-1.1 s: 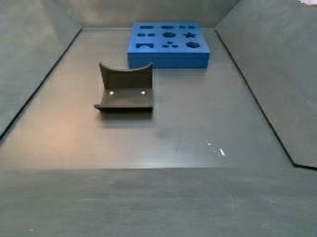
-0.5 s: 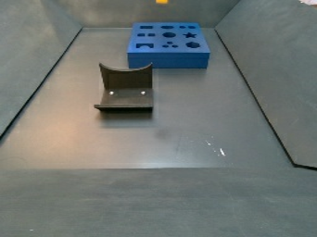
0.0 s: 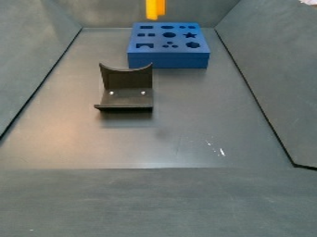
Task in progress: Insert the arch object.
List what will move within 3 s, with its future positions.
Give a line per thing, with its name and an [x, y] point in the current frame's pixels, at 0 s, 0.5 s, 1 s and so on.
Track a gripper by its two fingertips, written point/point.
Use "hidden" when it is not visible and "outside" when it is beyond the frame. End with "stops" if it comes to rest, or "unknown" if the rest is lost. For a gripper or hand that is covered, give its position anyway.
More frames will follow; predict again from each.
orange arch peg: [156, 2] [154, 5] [153, 8] [153, 16] [147, 25] [143, 31] [143, 38]
robot gripper: outside outside outside [153, 10]/[152, 8] [147, 19]/[146, 16] [143, 25]/[142, 22] [143, 33]/[143, 30]

